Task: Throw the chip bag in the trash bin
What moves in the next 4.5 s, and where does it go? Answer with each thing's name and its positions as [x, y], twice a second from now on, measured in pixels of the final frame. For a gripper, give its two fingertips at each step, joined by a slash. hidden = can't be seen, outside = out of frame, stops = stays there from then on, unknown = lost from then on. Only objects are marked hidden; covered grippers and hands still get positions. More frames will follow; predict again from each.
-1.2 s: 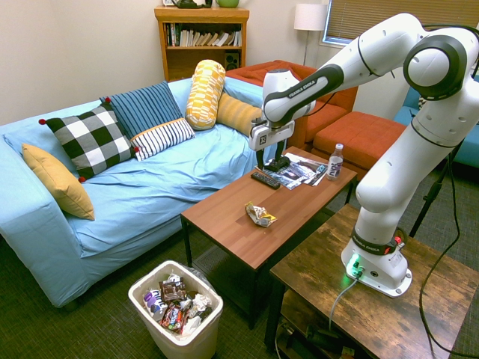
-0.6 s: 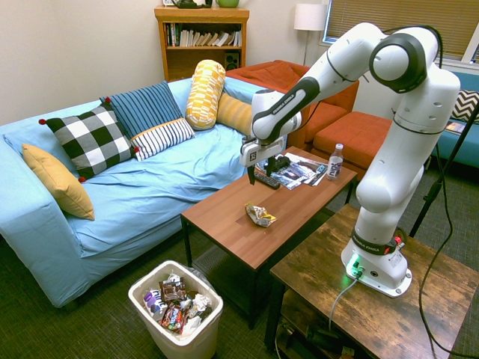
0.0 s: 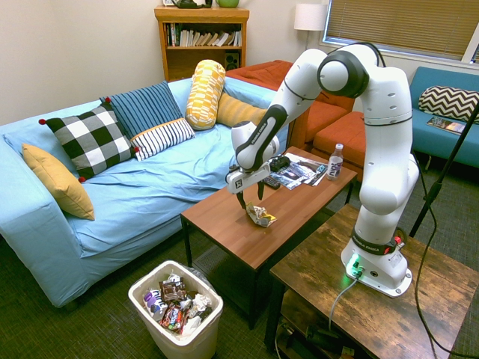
crumpled yellow chip bag: [260, 215] [260, 215] [261, 216] [263, 217] [267, 215] [242, 214] [217, 213] [189, 249] [180, 275] [183, 279]
robot gripper: [245, 209]/[260, 200] [247, 214]/[262, 205] [249, 214]/[261, 207] [253, 212]/[260, 208] [257, 209]/[259, 207] [233, 207]/[235, 205] [209, 205]/[211, 204] [176, 242]/[178, 240] [165, 268]/[169, 264] [165, 271]/[171, 266]

